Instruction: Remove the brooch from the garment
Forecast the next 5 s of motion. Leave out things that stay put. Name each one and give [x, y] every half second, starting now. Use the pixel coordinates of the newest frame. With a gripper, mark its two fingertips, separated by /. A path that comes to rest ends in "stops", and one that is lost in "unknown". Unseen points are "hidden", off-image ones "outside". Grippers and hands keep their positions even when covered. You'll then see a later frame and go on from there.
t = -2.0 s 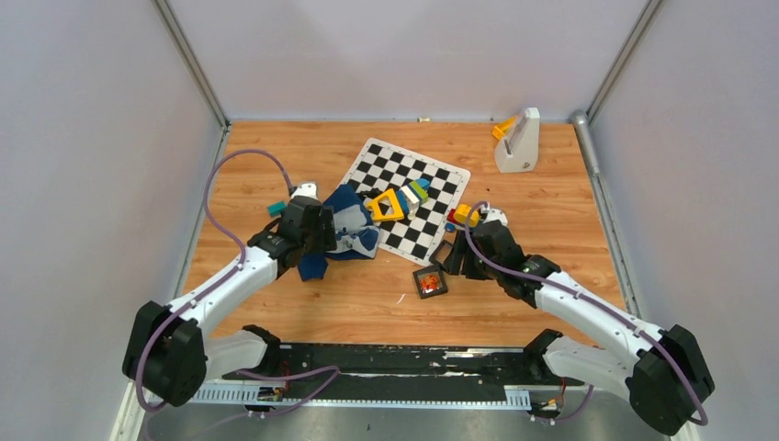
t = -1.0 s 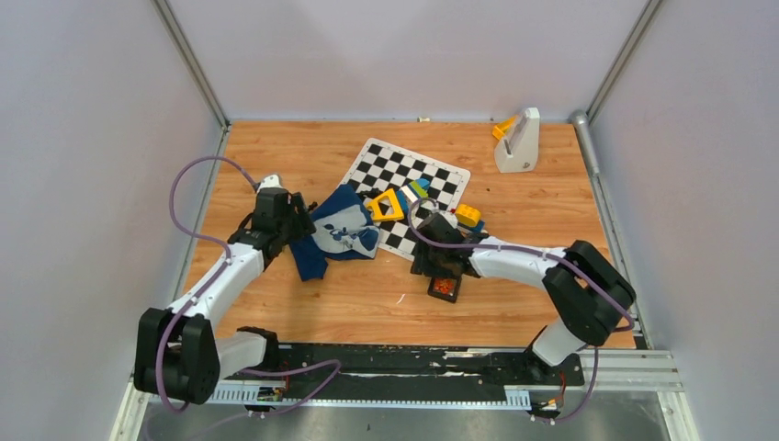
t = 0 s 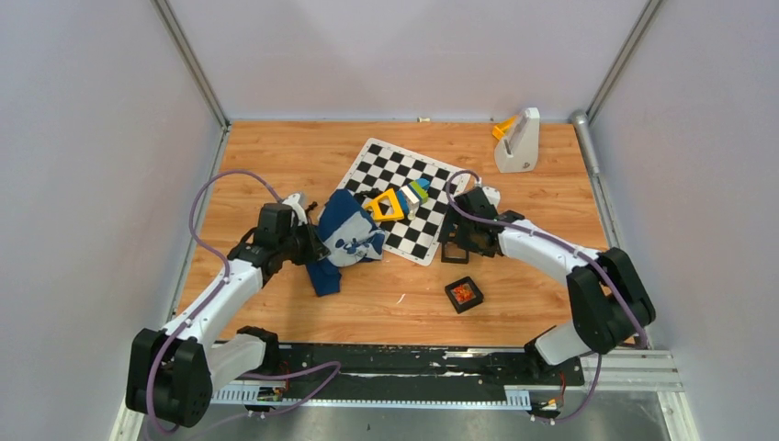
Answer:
black hinged frame case: [455, 250] [451, 250] [436, 254] [415, 260] [411, 258] [408, 256] [403, 250] [403, 231] [407, 235] [403, 232] [401, 230]
robot's left gripper: [328, 252]/[328, 252] [320, 253]/[335, 249] [337, 249]/[354, 249] [378, 245]/[390, 257] [384, 237]/[393, 249] [381, 242]/[385, 242] [393, 248]/[394, 246] [348, 216]/[365, 244] [375, 213]/[392, 251] [383, 214]/[395, 256] [386, 213]/[398, 254]
robot's right gripper: [443, 240]/[475, 249] [445, 248]/[470, 253] [420, 252]/[439, 251] [408, 264]/[416, 257] [410, 258]/[417, 247] [410, 272]/[408, 239] [405, 267]/[402, 233] [397, 227]/[411, 234] [403, 228]/[413, 246] [399, 226]/[407, 242] [396, 225]/[403, 241]

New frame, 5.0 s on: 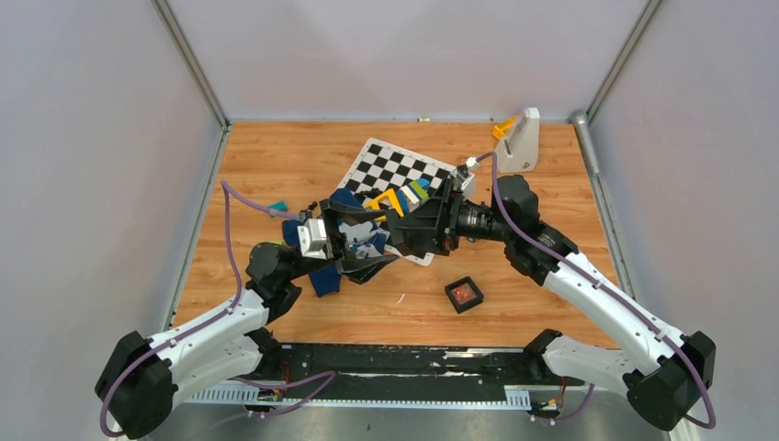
black hinged frame case: [400, 230] [395, 233] [389, 235] [384, 238] [392, 241] [400, 245] [405, 245] [404, 250] [405, 250] [409, 246] [412, 243]
robot's left gripper: [386, 213]/[398, 253] [390, 216]/[400, 258] [391, 219]/[398, 246] [379, 222]/[389, 245] [400, 237]/[406, 253] [403, 239]/[407, 254] [404, 233]/[408, 245] [405, 236]/[406, 250] [407, 238]/[407, 250] [414, 235]/[412, 245] [416, 231]/[413, 241]
robot's right gripper: [396, 225]/[403, 241] [392, 227]/[400, 242] [390, 227]/[398, 241] [412, 237]/[428, 231] [407, 260]/[415, 242] [408, 257]/[416, 240] [410, 249]/[417, 238] [425, 238]/[442, 232] [420, 265]/[429, 243] [410, 258]/[415, 245] [412, 254]/[412, 246]

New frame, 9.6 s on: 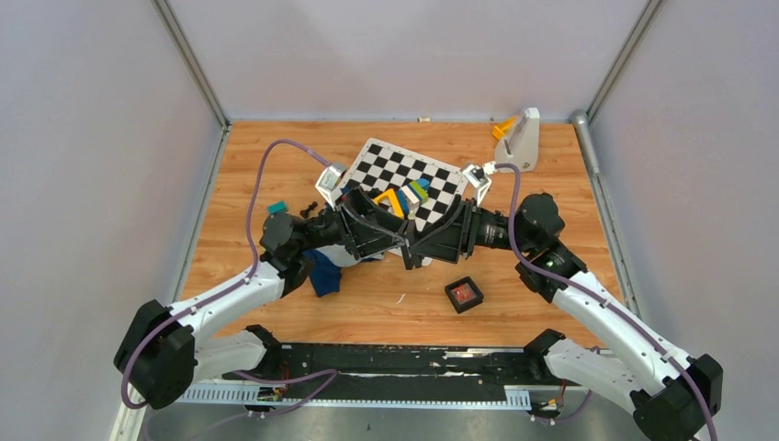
robot's left gripper: [409, 224]/[405, 237] [407, 227]/[404, 240] [403, 230]/[406, 240] [402, 235]/[407, 243] [403, 236]/[407, 245] [402, 237]/[405, 247] [401, 237]/[403, 248] [379, 233]/[397, 243] [366, 241]/[392, 244] [396, 247]/[396, 247] [395, 240]/[395, 240]
robot's right gripper: [411, 245]/[412, 238] [419, 239]/[423, 231] [424, 235]/[436, 229] [435, 238]/[447, 228] [435, 241]/[443, 235] [435, 243]/[442, 237] [439, 244]/[440, 243] [441, 243]/[442, 243] [443, 244]/[445, 243] [436, 247]/[438, 246] [437, 246]/[439, 245]

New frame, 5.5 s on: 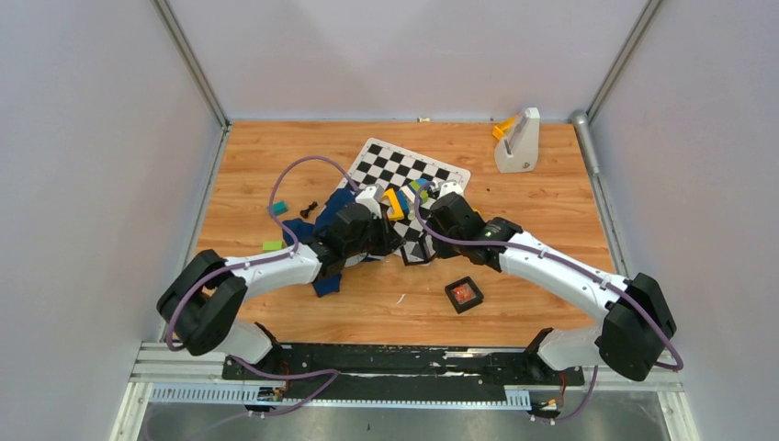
blue garment: [336, 239] [336, 239] [336, 239] [336, 239] [338, 242] [349, 259] [360, 277] [361, 275] [363, 272] stops
small gold brooch: hidden hidden hidden hidden hidden hidden [360, 304] [359, 304] [359, 302] [362, 274] [363, 278]
black hinged frame case: [417, 251] [420, 253] [430, 258] stops
robot's left gripper: [405, 240]/[405, 240] [406, 245]/[406, 245] [398, 243]/[404, 243] [327, 238]/[361, 238] [320, 267]/[342, 264] [387, 287]/[394, 289] [351, 254]/[372, 257] [342, 289]/[355, 289] [340, 298]/[352, 295] [356, 295]/[363, 290] [358, 279]/[361, 272]
robot's right gripper: [436, 246]/[439, 246] [440, 247]/[442, 247] [449, 253]/[452, 252] [441, 250]/[465, 247] [412, 242]/[439, 234] [403, 247]/[428, 237] [393, 277]/[410, 265] [376, 304]/[390, 287] [376, 290]/[376, 289] [378, 264]/[378, 264] [378, 269]/[379, 269]

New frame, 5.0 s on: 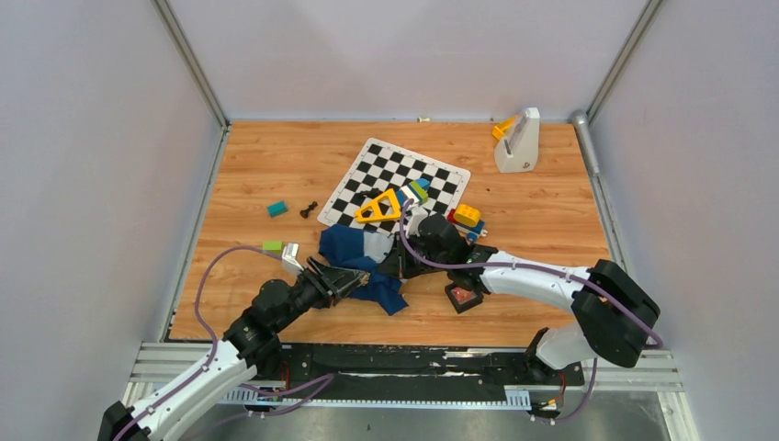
small gold brooch: [363, 278] [364, 278] [364, 277] [363, 271] [357, 267] [362, 265] [368, 258] [370, 256] [368, 255] [361, 254] [348, 264]
robot's left gripper: [358, 279]/[361, 270] [351, 284]/[355, 273] [359, 282]/[361, 276] [356, 273]/[356, 273] [354, 267]/[354, 267] [355, 265]/[355, 265] [367, 256]/[367, 256] [369, 255]/[369, 255] [365, 254]/[365, 254] [357, 249]/[357, 249] [346, 260]/[346, 260]
robot's right gripper: [378, 269]/[379, 269] [380, 269]/[381, 269] [379, 269]/[380, 268] [381, 273]/[382, 273] [380, 274]/[380, 274] [378, 266]/[394, 262] [372, 254]/[380, 256] [372, 252]/[376, 253] [376, 256]/[383, 255] [374, 263]/[382, 261] [374, 239]/[375, 239]

